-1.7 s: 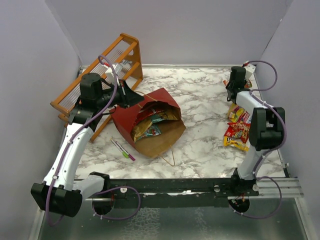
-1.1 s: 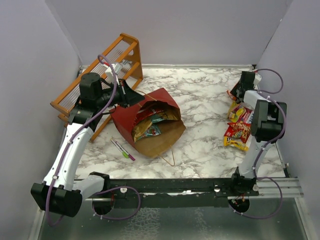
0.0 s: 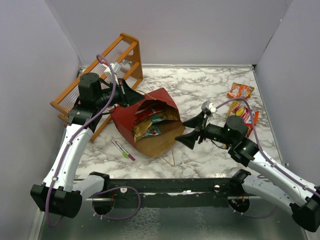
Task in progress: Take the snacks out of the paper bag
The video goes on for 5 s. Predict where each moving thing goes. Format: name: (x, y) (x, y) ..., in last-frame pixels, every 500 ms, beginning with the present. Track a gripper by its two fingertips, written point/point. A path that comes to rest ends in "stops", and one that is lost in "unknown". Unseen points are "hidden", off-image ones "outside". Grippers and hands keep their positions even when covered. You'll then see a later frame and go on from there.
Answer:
teal Fox's candy packet: (150, 130) (150, 130) (150, 130) hidden hidden (150, 139) (153, 139) (183, 100) (208, 89) (216, 86) (234, 84)
gold and teal chip bag: (154, 121) (154, 121) (154, 121) (154, 121) (153, 122) (151, 125) stops
robot's right gripper: (175, 137)/(182, 124) (157, 152)/(160, 133) (151, 144)/(151, 134) (145, 138)/(144, 129) (145, 133)/(145, 133) (154, 144)/(154, 143) (170, 135)/(170, 135) (194, 101)/(195, 101) (214, 93)/(215, 93) (217, 84)/(218, 84) (237, 85)/(237, 85)

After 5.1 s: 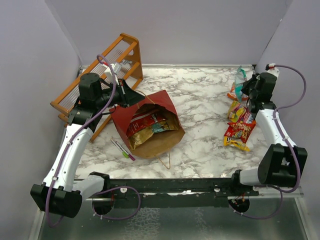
teal Fox's candy packet: (241, 84) hidden hidden (237, 102) stops
robot's right gripper: (245, 83)/(246, 84) (252, 97)/(253, 97) (239, 102)/(240, 103) (232, 100)/(238, 102) (221, 86)/(234, 88) (191, 114)/(199, 105) (158, 152)/(157, 135) (149, 138)/(147, 129) (144, 133)/(142, 126) (139, 124)/(138, 121) (142, 123)/(142, 123)

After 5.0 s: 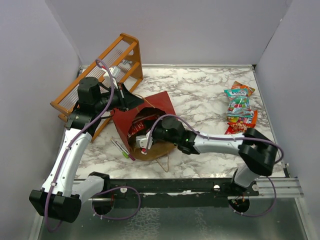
red chip bag: (146, 127) (163, 152) (192, 98) hidden hidden (190, 103) (192, 103) stops
robot's right gripper: (142, 123)/(142, 122) (164, 143)/(164, 142) (202, 92)/(203, 91) (207, 73)/(208, 73) (212, 83)/(213, 82) (194, 95)/(194, 95) (184, 102)/(195, 95) (185, 125)/(197, 118) (181, 118)/(191, 105) (156, 155)/(158, 133) (157, 142)/(156, 126)

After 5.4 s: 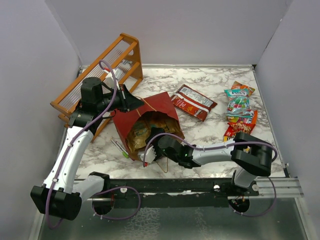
gold and teal chip bag: (151, 128) (150, 128) (170, 119) (191, 109) (211, 100) (215, 80) (203, 81) (204, 77) (196, 86) (194, 102) (196, 103)
robot's right gripper: (154, 140)/(151, 129) (147, 131)/(147, 129) (147, 128)/(146, 127) (164, 130)/(164, 129) (207, 89)/(208, 88) (214, 57)/(215, 57) (202, 67)/(202, 67) (202, 64)/(202, 63) (192, 81)/(193, 81) (189, 109)/(190, 109) (191, 107)/(199, 103)

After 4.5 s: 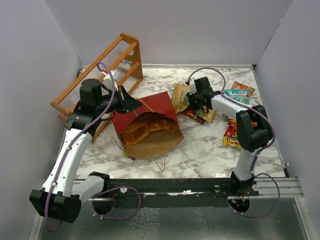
red paper bag: (149, 125) (147, 126) (146, 126) (146, 126) (146, 126) (146, 126) (144, 129) (142, 133) (142, 131) stops
orange chip bag: (145, 127) (144, 128) (144, 128) (144, 128) (144, 128) (143, 128) (142, 134) (148, 135) (177, 99) (205, 66) (199, 77)
robot's right gripper: (189, 109)/(190, 109) (191, 107)/(199, 103) (180, 132)/(184, 124) (143, 164)/(143, 150) (142, 143)/(141, 131) (142, 133)/(141, 124) (143, 130)/(143, 130) (151, 141)/(151, 140) (188, 108)/(189, 108) (211, 68)/(212, 68) (202, 79)/(203, 78)

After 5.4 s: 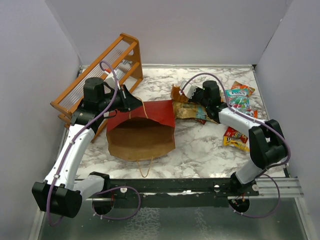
red paper bag: (141, 130) (141, 130) (141, 130) (142, 130) (146, 131) (149, 128) (142, 116) (140, 120) (154, 133) (157, 137) (157, 135)
orange chip bag: (193, 97) (199, 99) (199, 100) (200, 103) (201, 105) stops
robot's left gripper: (143, 103)/(143, 103) (143, 102)/(143, 102) (143, 102)/(143, 102) (143, 101)/(143, 101) (144, 89)/(144, 89) (151, 79)/(151, 79) (142, 81)/(142, 81) (137, 79)/(138, 79) (160, 90)/(160, 90) (168, 95)/(168, 95) (170, 97)/(170, 97)
robot's right gripper: (194, 92)/(195, 91) (199, 98)/(199, 98) (201, 99)/(202, 99) (195, 111)/(199, 108) (197, 100)/(215, 92) (203, 91)/(222, 87) (204, 89)/(222, 88) (201, 86)/(220, 84) (208, 84)/(228, 82) (209, 84)/(229, 82) (211, 84)/(232, 81)

